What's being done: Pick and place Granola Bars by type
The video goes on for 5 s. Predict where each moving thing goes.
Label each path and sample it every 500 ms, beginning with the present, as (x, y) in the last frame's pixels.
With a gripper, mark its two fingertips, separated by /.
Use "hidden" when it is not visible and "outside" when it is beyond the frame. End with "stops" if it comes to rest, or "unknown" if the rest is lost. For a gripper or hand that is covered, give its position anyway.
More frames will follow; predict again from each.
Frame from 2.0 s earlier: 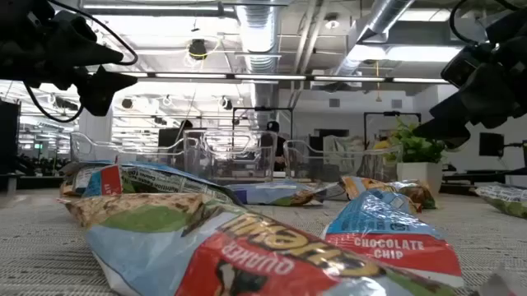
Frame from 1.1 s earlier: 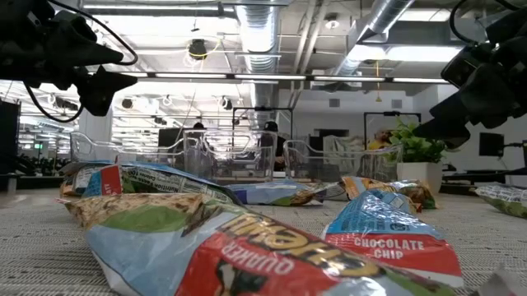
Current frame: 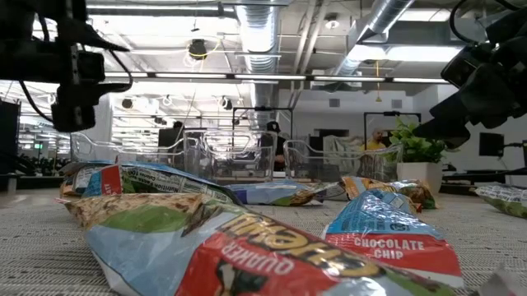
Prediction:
purple granola bar: (92, 189) (92, 189) (92, 189) (92, 189) (92, 189) (92, 189) (84, 187) (104, 122) (131, 38) (135, 24) (175, 94)
robot's left gripper: (129, 84)/(128, 53) (98, 92)/(91, 68) (87, 105)/(69, 94) (98, 144)/(67, 144) (108, 173)/(64, 176) (115, 194)/(72, 201) (94, 198)/(77, 200) (110, 140)/(100, 138) (157, 7)/outside (161, 30)/(158, 22) (179, 97)/(182, 96)

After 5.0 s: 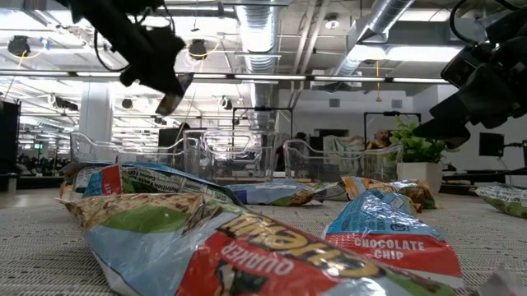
purple granola bar: (175, 94) (159, 102) (144, 139) hidden hidden hidden hidden hidden hidden hidden hidden
robot's left gripper: (179, 97)/(182, 96) (162, 104)/(166, 104) (149, 142)/(151, 144) (146, 148)/(149, 153) (155, 124)/(163, 126) (184, 62)/(190, 51) (180, 31)/(175, 15) (130, 7)/outside (144, 81)/(114, 82) (160, 167)/(136, 175) (160, 189)/(135, 198)

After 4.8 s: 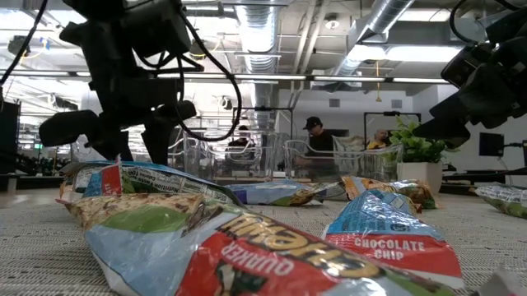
purple granola bar: hidden hidden hidden (176, 68) (182, 20) (182, 49) (174, 82) (165, 98) (161, 134) (158, 155) hidden
robot's left gripper: (163, 178)/(139, 187) (158, 193)/(135, 201) (156, 176)/(150, 178) (202, 34)/(200, 32) outside (208, 44)/(208, 41) (178, 75)/(181, 74) (172, 98)/(175, 98) (151, 147)/(154, 148) (153, 147)/(159, 148) (181, 106)/(190, 103)

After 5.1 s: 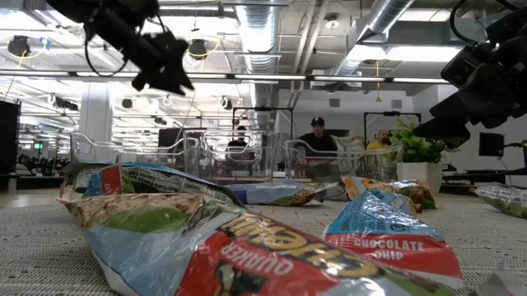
purple granola bar: (270, 194) (270, 194) (270, 194) (270, 194) (270, 194) (270, 194) (272, 183) (275, 170) (278, 157) (277, 79) (276, 2)
robot's left gripper: (186, 93)/(194, 88) (190, 67)/(197, 59) (220, 60)/(223, 48) (213, 19)/outside (208, 54)/(189, 38) (246, 138)/(233, 138) (251, 186)/(235, 194) (244, 200)/(233, 206) (262, 163)/(259, 164) outside outside

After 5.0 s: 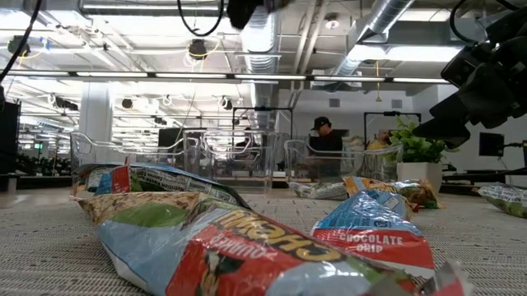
purple granola bar: (276, 2) (270, 58) (231, 79) (194, 93) (158, 107) (148, 125) (144, 145) hidden hidden hidden hidden
robot's left gripper: outside (262, 67)/(265, 64) (226, 84)/(229, 82) (195, 105)/(199, 103) (139, 108)/(143, 108) (133, 123)/(136, 123) (138, 134)/(141, 135) (137, 133)/(144, 133) (179, 93)/(186, 90) (210, 11)/outside outside

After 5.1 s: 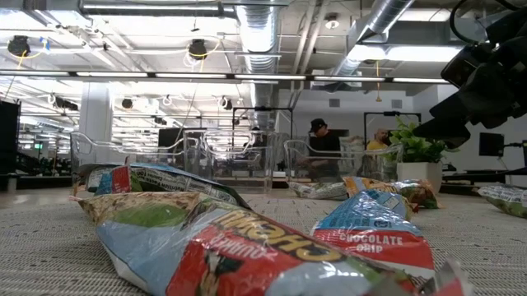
orange granola bar: hidden hidden hidden hidden hidden hidden hidden hidden hidden (10, 163) (84, 54)
robot's left gripper: outside outside (40, 63)/outside (9, 109)/outside outside outside outside outside outside outside (107, 58)/(100, 48)

